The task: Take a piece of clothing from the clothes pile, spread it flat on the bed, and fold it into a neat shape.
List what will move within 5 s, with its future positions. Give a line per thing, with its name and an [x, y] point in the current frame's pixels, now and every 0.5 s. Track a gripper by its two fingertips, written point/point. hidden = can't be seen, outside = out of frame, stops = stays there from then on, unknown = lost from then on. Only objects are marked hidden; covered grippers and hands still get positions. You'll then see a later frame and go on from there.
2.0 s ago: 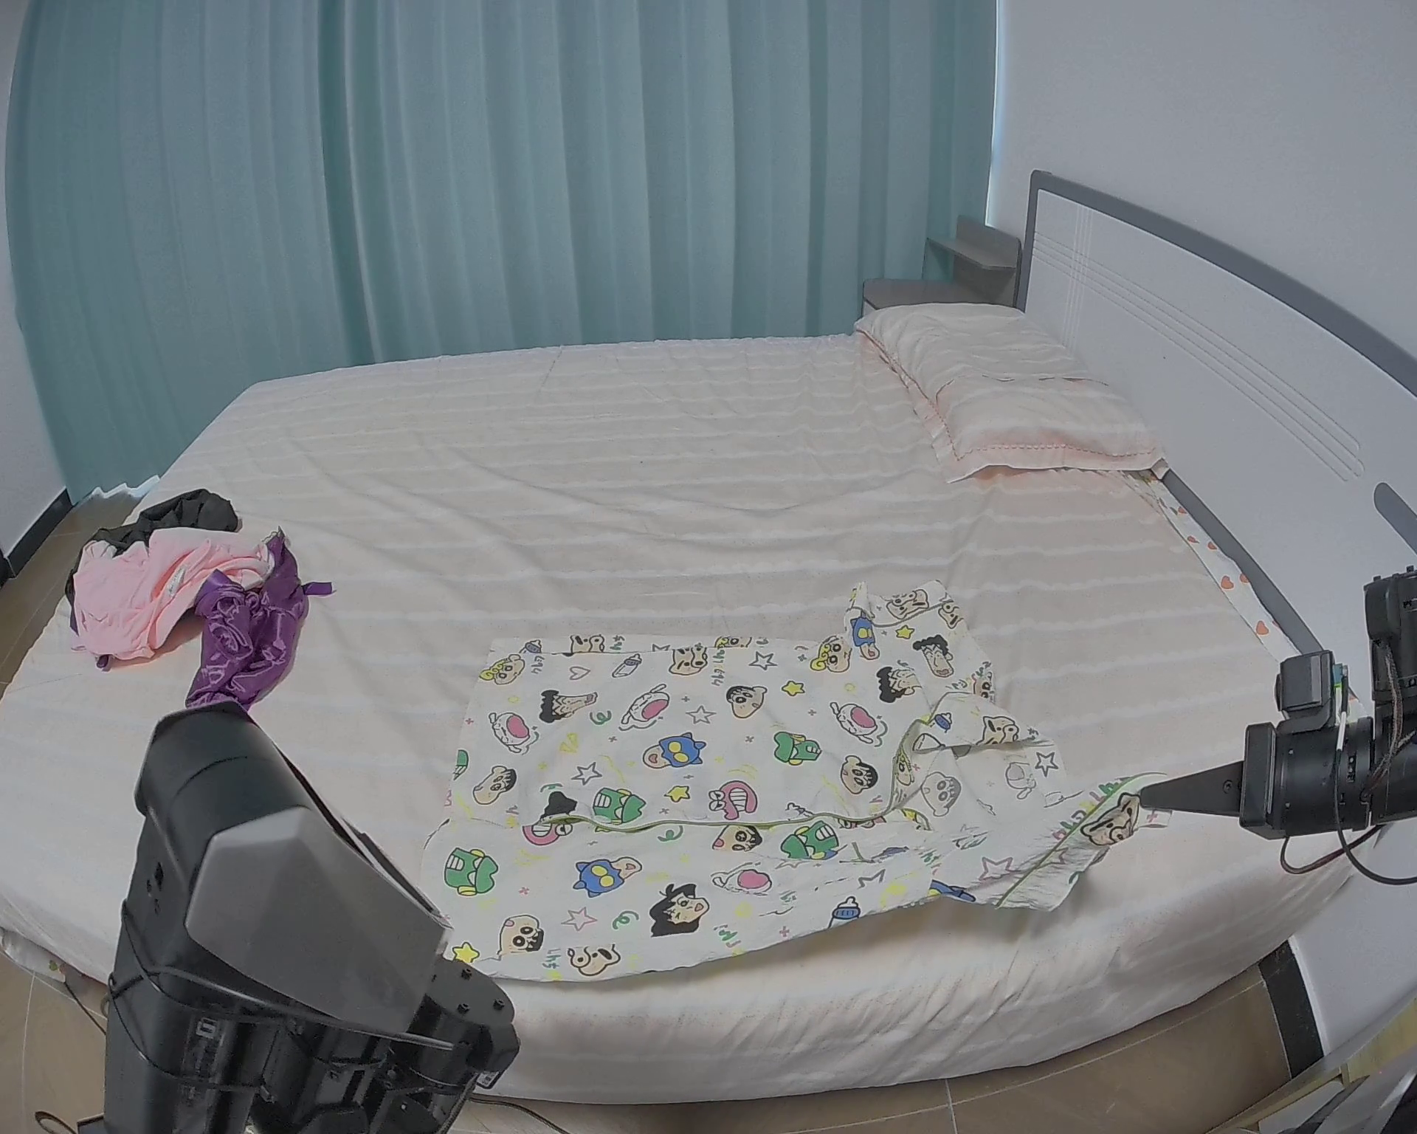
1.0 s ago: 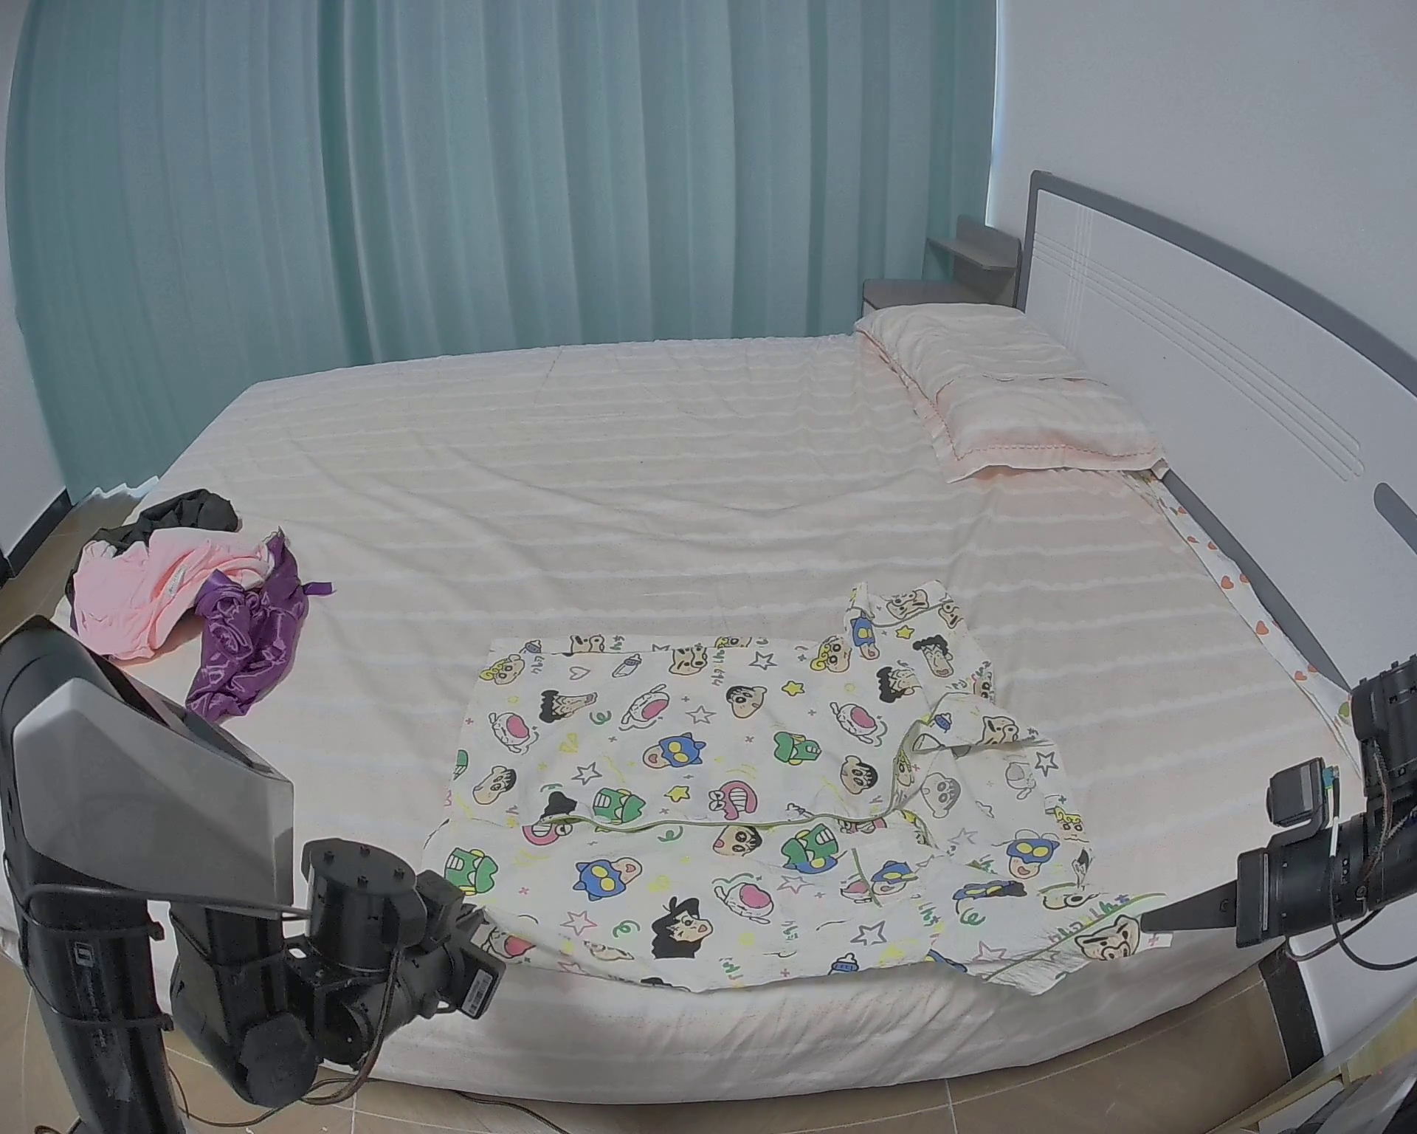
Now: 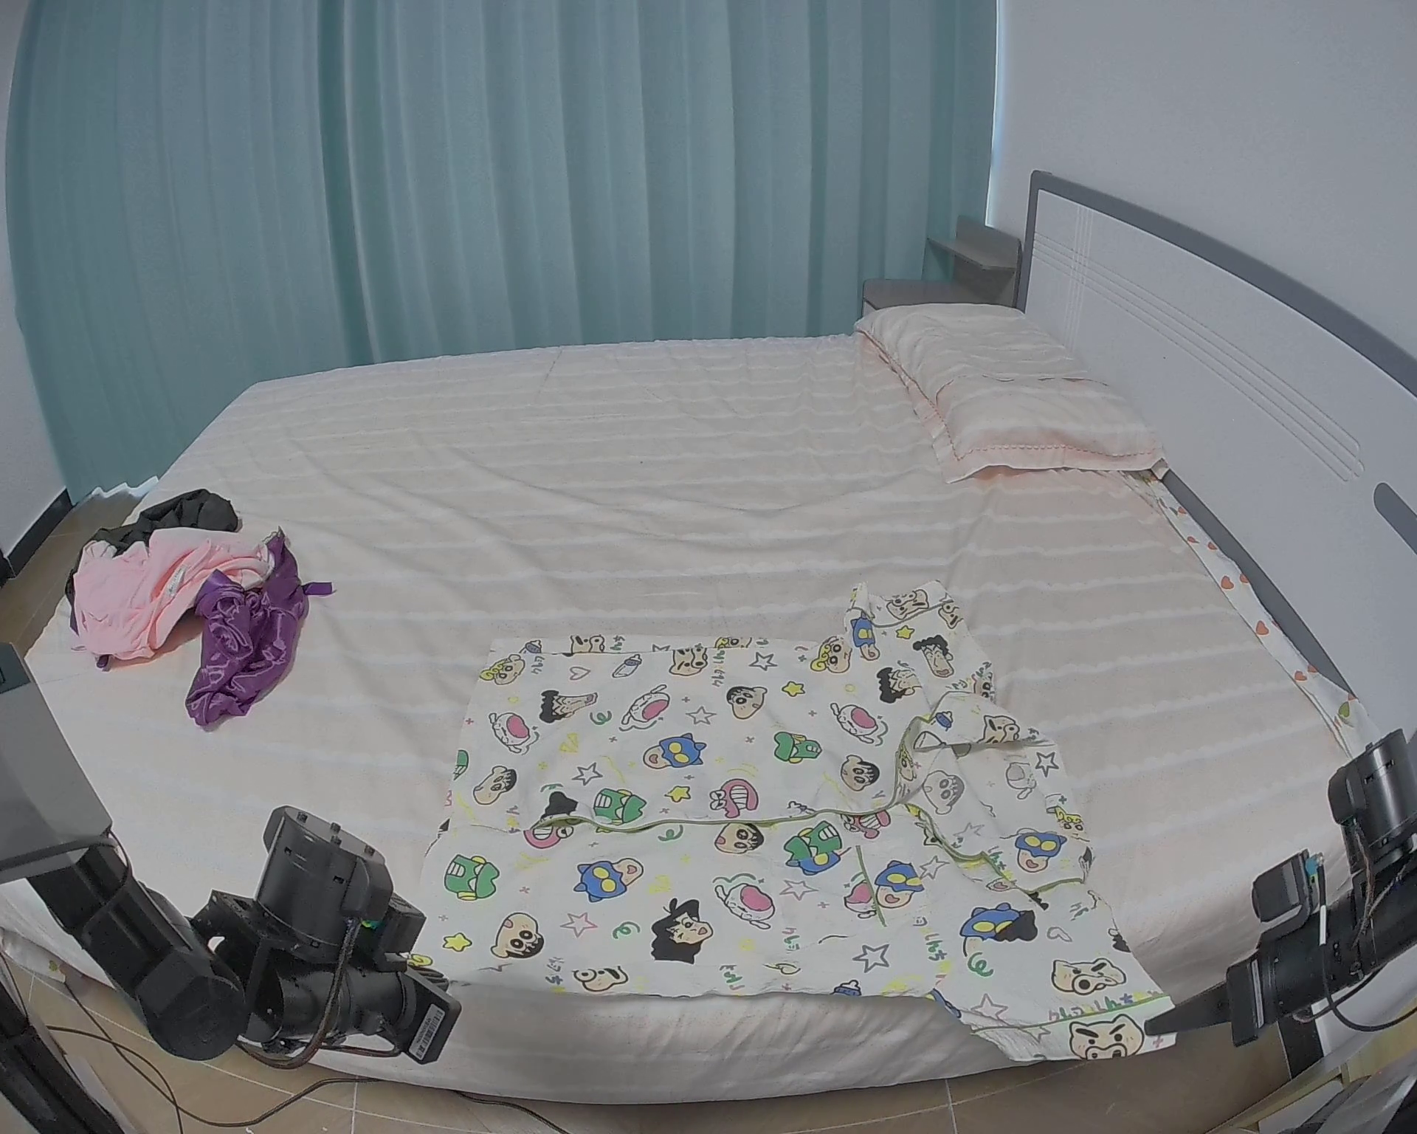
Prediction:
white cartoon-print pajama shirt: [766, 817] [764, 828] [757, 815] [751, 802] [744, 797] [744, 797] [747, 803] [751, 809] [757, 820] [761, 813] [770, 789]
robot's left gripper: [433, 987]/[438, 990] [425, 1001]/[430, 1004] [407, 981]/[510, 1033] [432, 993]/[534, 1041] [433, 984]/[537, 1031] [433, 986]/[535, 1031] [472, 1005]/[479, 1008] [451, 987]/[458, 989] [438, 1014]/[445, 1017] [446, 967]/[452, 969] [463, 884]/[470, 885]
robot's right gripper: [1148, 1032]/[1150, 1030] [1141, 1054]/[1143, 1052] [1150, 951]/[1153, 950] [1166, 810]/[1168, 810] [1156, 773]/[1158, 773] [1152, 778]/[1154, 778] [1151, 794]/[1153, 794] [1155, 850]/[1157, 850] [1153, 956]/[1155, 955] [1154, 902]/[1156, 901] [1128, 778]/[1130, 778]

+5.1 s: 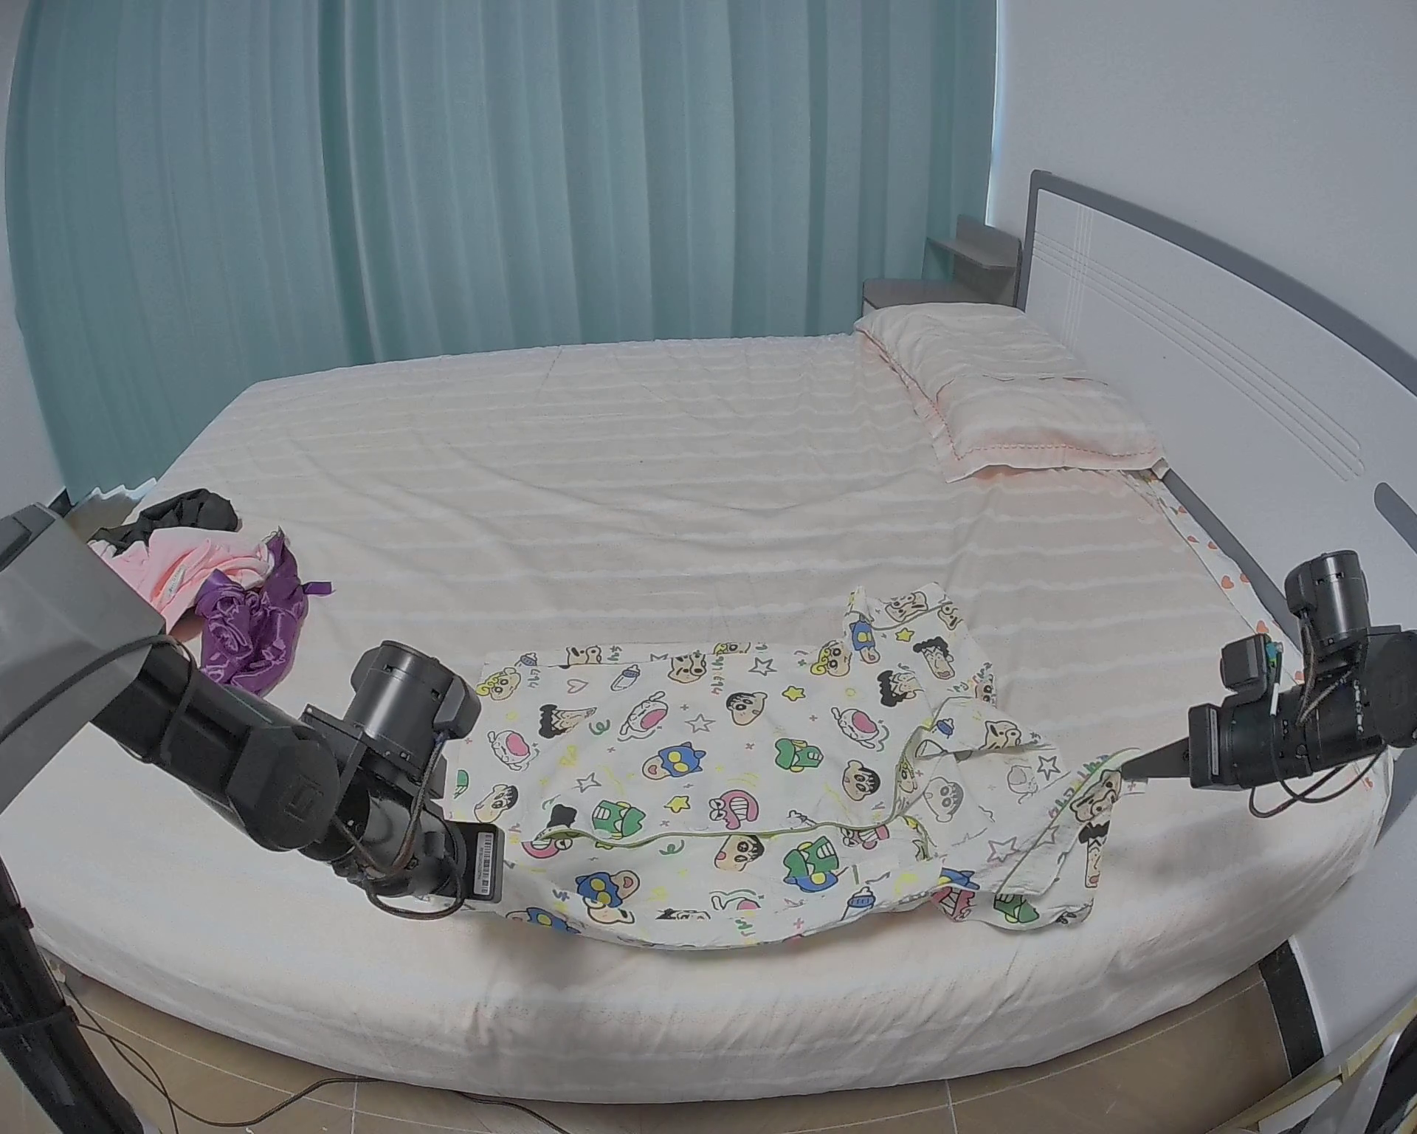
robot's left gripper: [464, 875]/[471, 876] [473, 836]/[480, 835] [465, 808]/[471, 807] [425, 834]/[432, 833] [398, 887]/[405, 886] [423, 860]/[430, 859] [470, 804]/[476, 802] [485, 790]/[490, 787] [444, 817]/[531, 772] [428, 849]/[505, 780] [424, 889]/[489, 805]
robot's right gripper: [1121, 763]/[1124, 763] [1090, 698]/[1092, 699] [1081, 708]/[1083, 709] [1099, 714]/[1102, 715] [1137, 748]/[1139, 748] [1133, 721]/[1135, 722] [1088, 698]/[1090, 699] [1071, 699]/[1073, 700] [1041, 680]/[1098, 729] [999, 693]/[1052, 759] [982, 726]/[1038, 794]

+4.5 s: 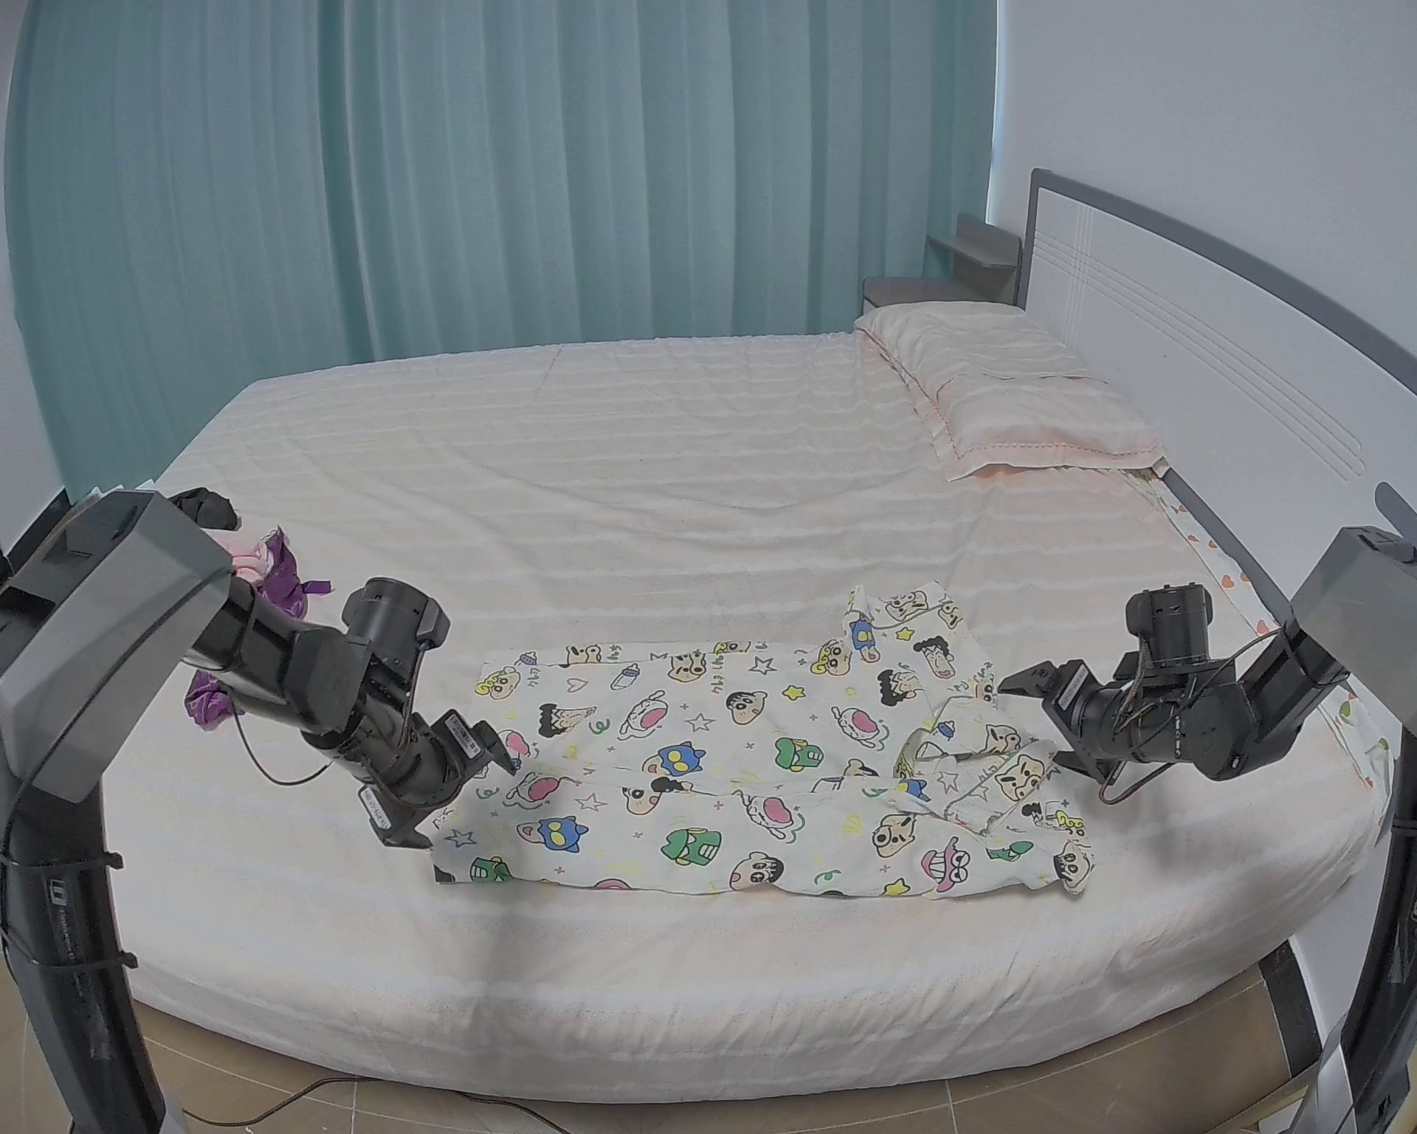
robot's left gripper: [428, 849]/[505, 780] [424, 889]/[489, 805] [442, 905]/[506, 821] [442, 910]/[507, 827] [442, 911]/[508, 829] [443, 912]/[508, 830] [442, 912]/[508, 831] [442, 913]/[507, 831] [442, 912]/[507, 831] [443, 910]/[508, 828] [449, 888]/[505, 799]
robot's right gripper: [999, 693]/[1052, 759] [982, 726]/[1038, 794] [989, 737]/[1025, 785] [1019, 760]/[1021, 763] [1032, 743]/[1034, 746] [1038, 719]/[1041, 722] [1054, 735]/[1057, 738] [1055, 770]/[1059, 772] [1012, 801]/[1111, 849] [950, 741]/[1037, 805] [958, 775]/[1031, 840]

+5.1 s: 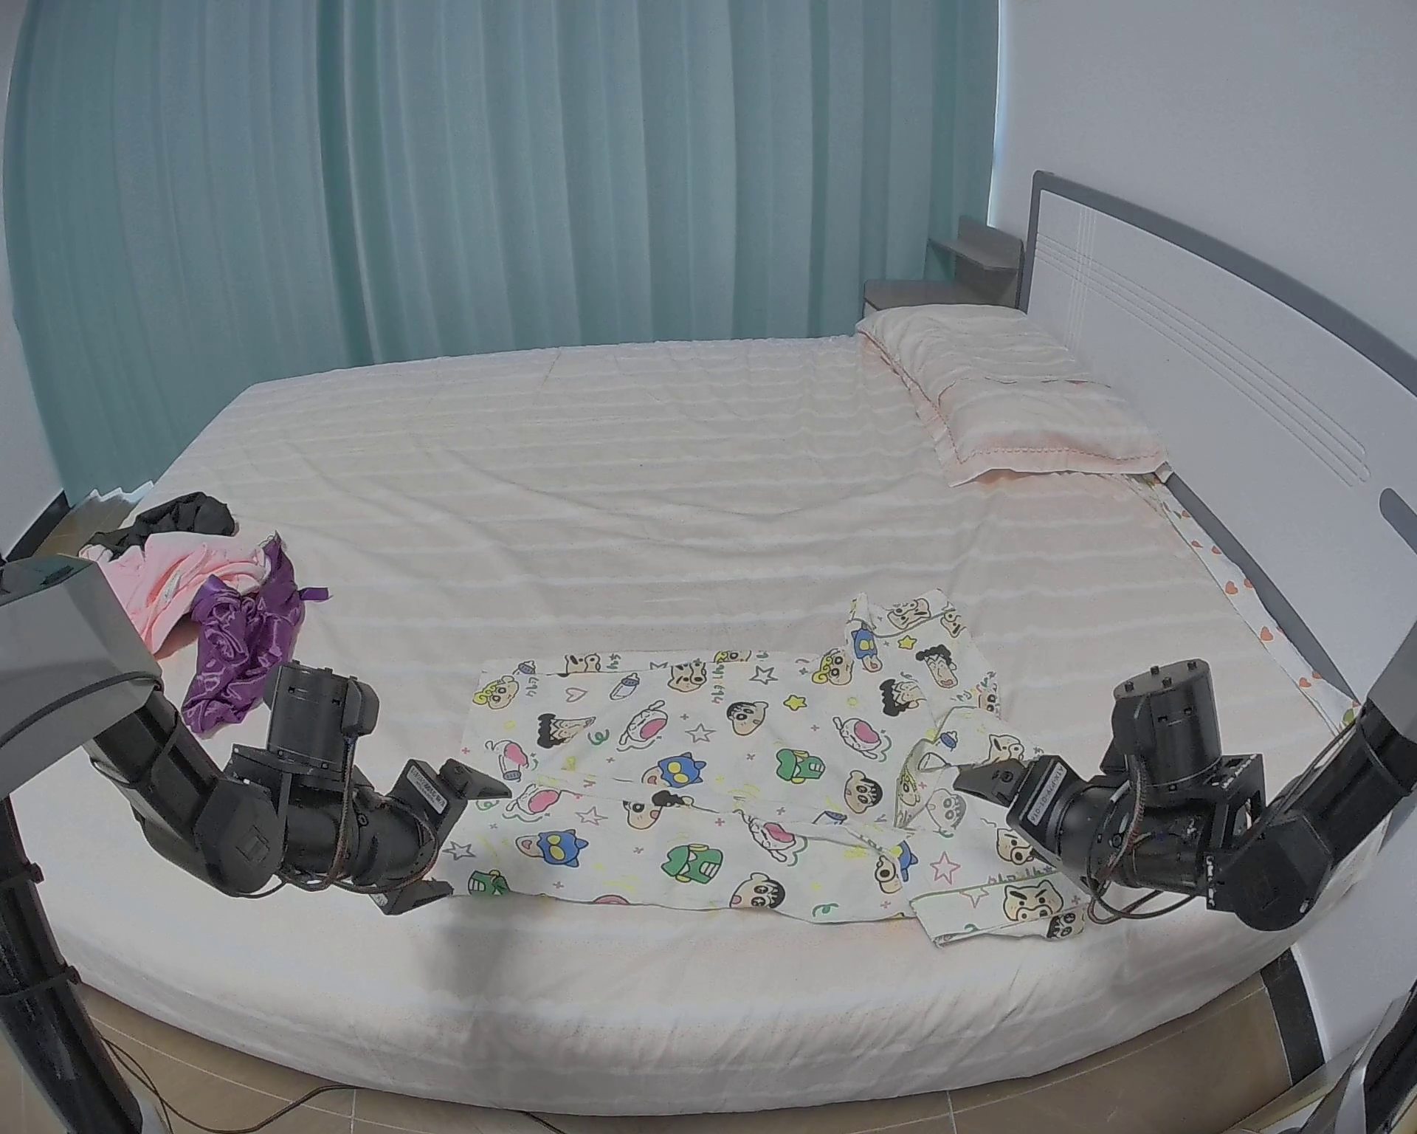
white cartoon-print pajama shirt: [775, 784] [787, 808] [799, 832] [830, 844] [832, 846] [832, 846] [832, 846] [832, 846] [829, 850] stops
robot's left gripper: [453, 890]/[509, 801] [478, 891]/[535, 806] [465, 890]/[521, 805] [448, 883]/[527, 831] [455, 896]/[541, 896] [467, 909]/[552, 908] [479, 920]/[548, 921] [496, 949]/[500, 949] [476, 978]/[481, 978] [468, 1003]/[474, 1004] [431, 941]/[522, 942]
robot's right gripper: [964, 784]/[1036, 849] [961, 800]/[1035, 862] [960, 806]/[1034, 867] [958, 810]/[1033, 870] [949, 823]/[1027, 880] [945, 827]/[1024, 882] [946, 826]/[1024, 882] [945, 826]/[1024, 883] [945, 826]/[1024, 883] [947, 830]/[1025, 885] [988, 825]/[1073, 851]

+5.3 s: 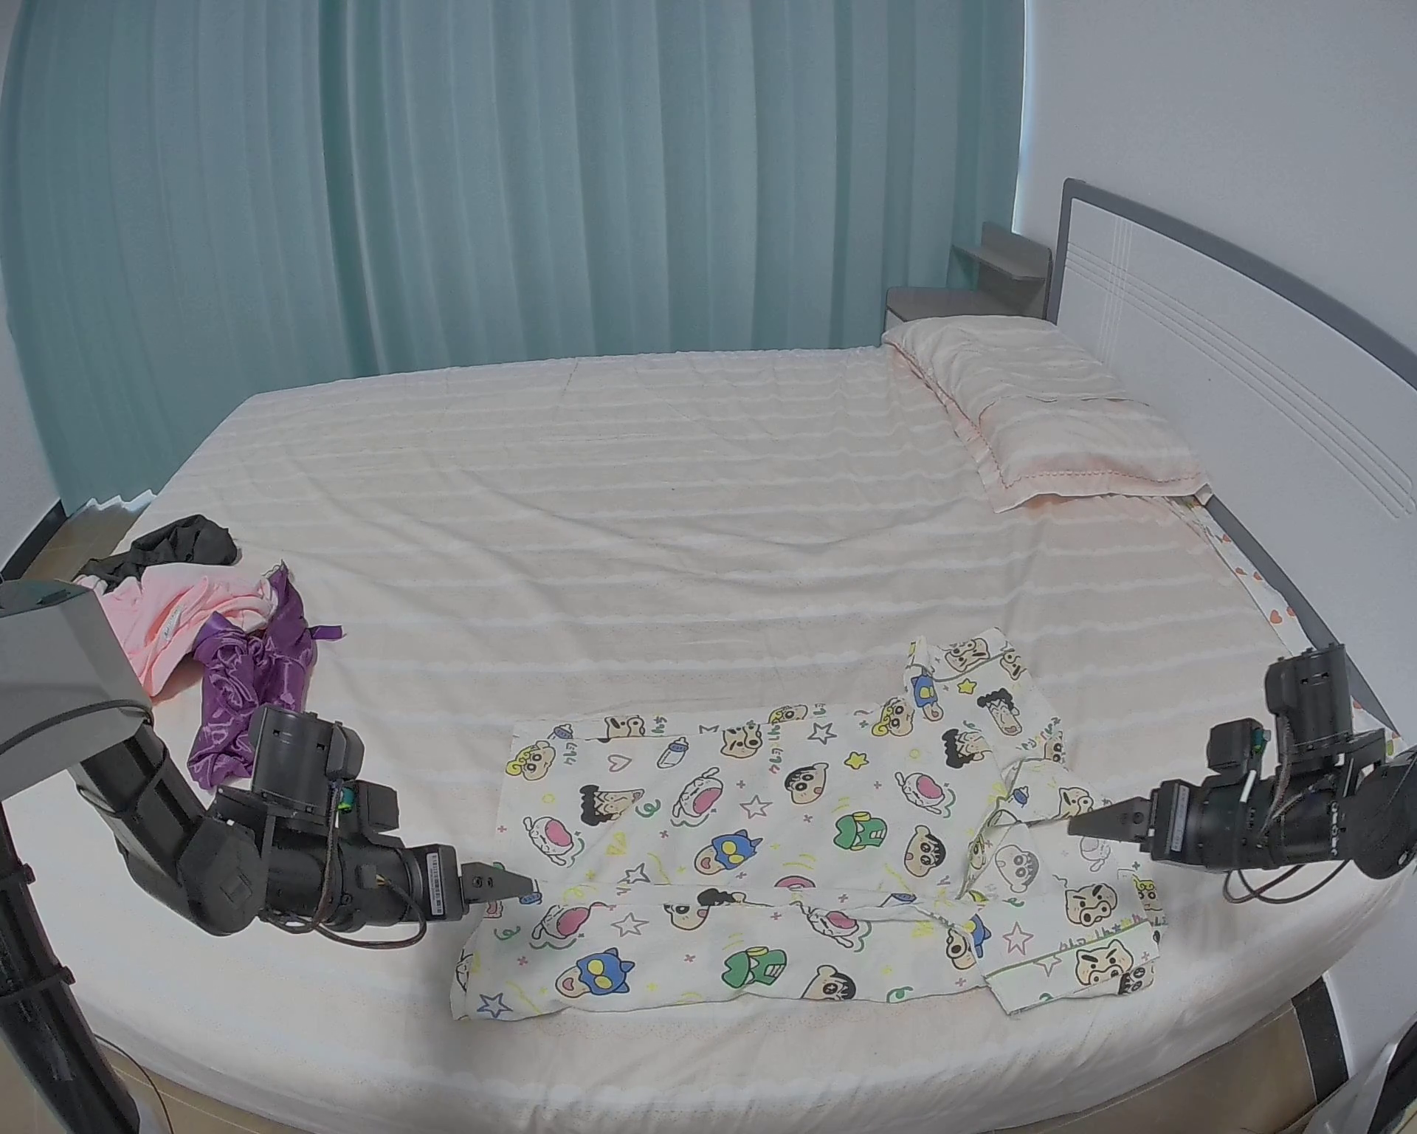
robot's left gripper: [440, 895]/[529, 884] [453, 899]/[540, 883] [457, 909]/[543, 890] [457, 913]/[544, 896] [474, 903]/[564, 889] [519, 910]/[531, 908] [497, 898]/[501, 898] [465, 887]/[552, 868] [492, 893]/[577, 877] [523, 887]/[526, 887] [487, 891]/[492, 890]
robot's right gripper: [1087, 830]/[1155, 842] [1123, 891]/[1169, 885] [1089, 900]/[1126, 897] [1102, 902]/[1103, 902] [1107, 881]/[1109, 881] stops

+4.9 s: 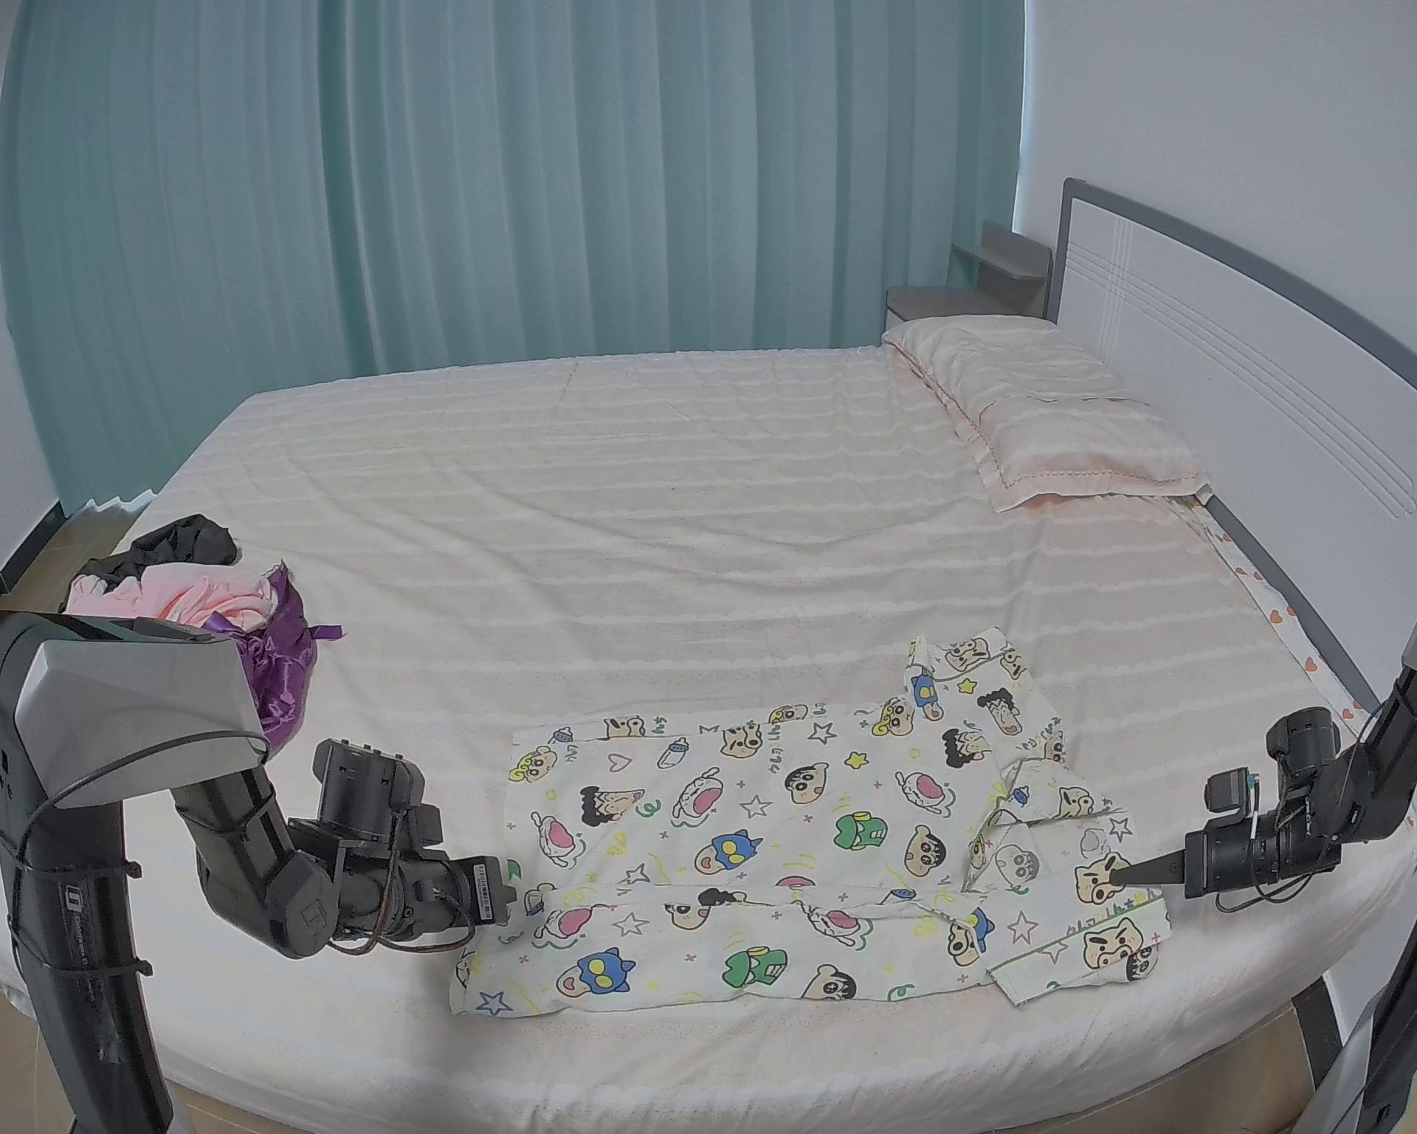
robot's left gripper: [500, 895]/[504, 894] [449, 880]/[534, 867] [508, 851]/[589, 833] [510, 871]/[590, 858] [537, 882]/[546, 880] [521, 873]/[525, 872] [497, 873]/[500, 873] [461, 896]/[465, 895] [449, 908]/[453, 908] [482, 867]/[486, 866] [495, 846]/[499, 845]
robot's right gripper: [1112, 877]/[1114, 876] [1113, 876]/[1114, 875] [1113, 874]/[1114, 874] [1112, 875]/[1113, 875] [1113, 872]/[1114, 872] [1125, 860]/[1127, 859] [1141, 847]/[1143, 847] [1153, 855]/[1154, 855] [1154, 842]/[1156, 841] [1117, 826]/[1119, 826] [1095, 820]/[1097, 820]

